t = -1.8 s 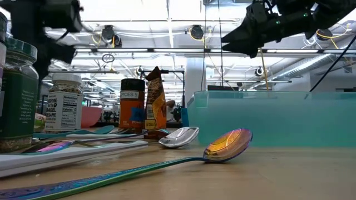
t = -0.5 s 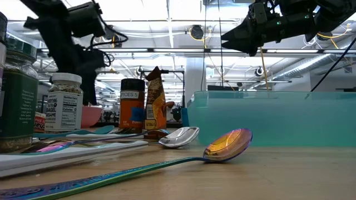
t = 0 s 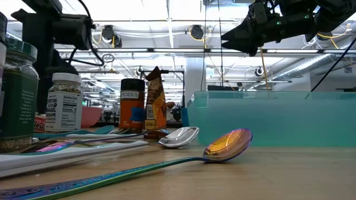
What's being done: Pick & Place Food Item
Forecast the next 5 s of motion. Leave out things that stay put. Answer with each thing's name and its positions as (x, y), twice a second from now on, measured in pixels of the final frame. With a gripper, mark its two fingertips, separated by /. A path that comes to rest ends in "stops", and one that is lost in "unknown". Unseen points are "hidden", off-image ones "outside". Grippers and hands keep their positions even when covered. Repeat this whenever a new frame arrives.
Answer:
green and pink snack packet: (44, 122) (44, 124) (48, 122) (97, 92) (136, 62) (167, 49) (180, 58) (180, 59) (179, 59) (181, 67) (185, 81)
robot's left gripper: (25, 112)/(38, 113) (23, 117)/(35, 119) (40, 114)/(41, 114) (95, 79)/(95, 79) (153, 32)/(153, 31) (169, 43)/(169, 43) (180, 50)/(181, 50) (181, 49)/(181, 49) (181, 49)/(181, 49) (184, 44)/(189, 41) (179, 40)/(187, 34)
robot's right gripper: (222, 37)/(222, 44) (222, 37)/(222, 44) (222, 37)/(222, 44) (222, 37)/(222, 44) (221, 37)/(222, 44) (203, 32)/(206, 40) (192, 43)/(199, 53) (195, 51)/(198, 55) (195, 52)/(195, 52) (199, 59)/(199, 59) (206, 71)/(206, 71)

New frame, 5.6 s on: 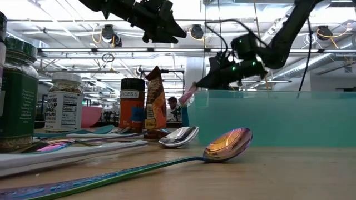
green and pink snack packet: (189, 97) (188, 101) (187, 100) (186, 101) (186, 102) stops
robot's left gripper: (178, 42)/(186, 37) (178, 43)/(186, 37) (176, 45)/(184, 39) (173, 43)/(180, 38) (173, 43)/(180, 38) (172, 43)/(180, 38) (172, 44)/(180, 39) (172, 45)/(179, 40) (144, 53)/(149, 46) (14, 71)/(16, 68) outside
robot's right gripper: (197, 85)/(197, 85) (201, 97)/(201, 97) (198, 79)/(201, 83) (193, 94)/(196, 95) (193, 99)/(195, 99) (190, 90)/(190, 90) (190, 99)/(190, 99) (193, 101)/(197, 105) (196, 63)/(198, 71) (202, 48)/(203, 54) (201, 44)/(201, 50)

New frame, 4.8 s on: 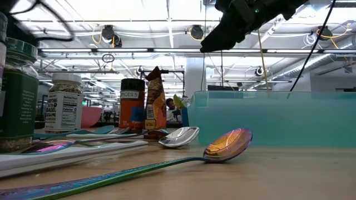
green-labelled glass herb jar: (10, 96) (10, 96) (10, 96) (15, 96) (20, 96) (25, 97) stops
robot's left gripper: outside outside outside outside outside outside outside outside outside outside (41, 17)/(41, 17)

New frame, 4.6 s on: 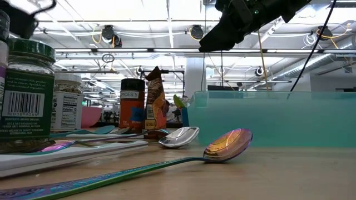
light blue snack pouch: hidden (68, 18) (117, 17) (152, 42) (181, 62) (185, 64) (190, 67) (198, 81) (206, 96) hidden hidden
robot's left gripper: outside (73, 8)/(73, 8) (120, 6)/(120, 6) (165, 38)/(165, 39) (187, 55)/(188, 55) (186, 56)/(187, 56) (189, 56)/(190, 57) (167, 64)/(174, 63) (169, 67)/(176, 65) (168, 69)/(175, 67) (167, 70)/(174, 67)
robot's right gripper: (200, 44)/(200, 50) (200, 43)/(200, 50) (188, 26)/(191, 34) (186, 40)/(193, 47) (199, 50)/(205, 60) (198, 54)/(202, 61) (200, 56)/(200, 56) (219, 58)/(219, 58) (219, 84)/(219, 84) (216, 97)/(219, 97) (226, 97)/(232, 99)

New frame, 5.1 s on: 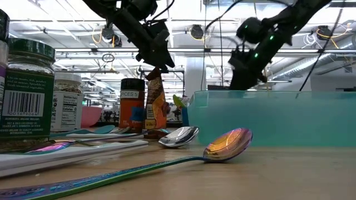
brown and orange snack bag: (155, 104) (155, 104) (155, 104) (155, 104) (155, 104) (155, 104) (155, 104) (155, 104) (155, 104) (160, 96) (178, 74)
robot's left gripper: (167, 70)/(174, 67) (167, 70)/(174, 67) (168, 70)/(174, 67) (168, 70)/(174, 67) (168, 70)/(174, 67) (167, 69)/(172, 65) (144, 58)/(140, 47) (148, 64)/(135, 58) (163, 73)/(148, 73) (157, 77)/(155, 77) (178, 42)/(178, 42)
robot's right gripper: (229, 90)/(235, 92) (219, 79)/(222, 80) (225, 106)/(225, 106) (220, 83)/(220, 83) (224, 107)/(224, 107) (220, 76)/(222, 76) (220, 43)/(221, 48) (223, 39)/(222, 45) stops

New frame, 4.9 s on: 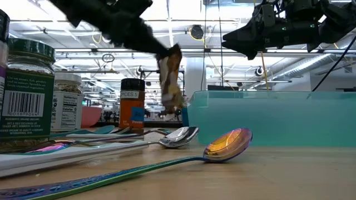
brown and orange snack bag: (171, 79) (197, 60) (208, 71) (208, 105) stops
orange spice jar with black lid: (132, 106) (132, 106) (132, 106) (132, 106) (132, 106) (132, 106) (132, 106) (133, 106) (147, 93) (179, 52) (185, 43)
robot's left gripper: (172, 53)/(172, 53) (198, 39)/(198, 39) (208, 49)/(208, 49) (207, 83)/(206, 84) (206, 85)/(205, 86) (202, 82)/(198, 90) (168, 65)/(160, 62) (137, 97)/(129, 93) (148, 88)/(143, 86) (183, 31)/(183, 28) (187, 35)/(186, 32)
robot's right gripper: (223, 38)/(222, 43) (222, 39)/(222, 45) (222, 40)/(222, 45) (223, 40)/(222, 45) (223, 41)/(223, 46) (223, 41)/(223, 47) (223, 41)/(223, 46) (223, 41)/(223, 46) (223, 40)/(223, 46) (215, 26)/(214, 36) (190, 48)/(190, 55)

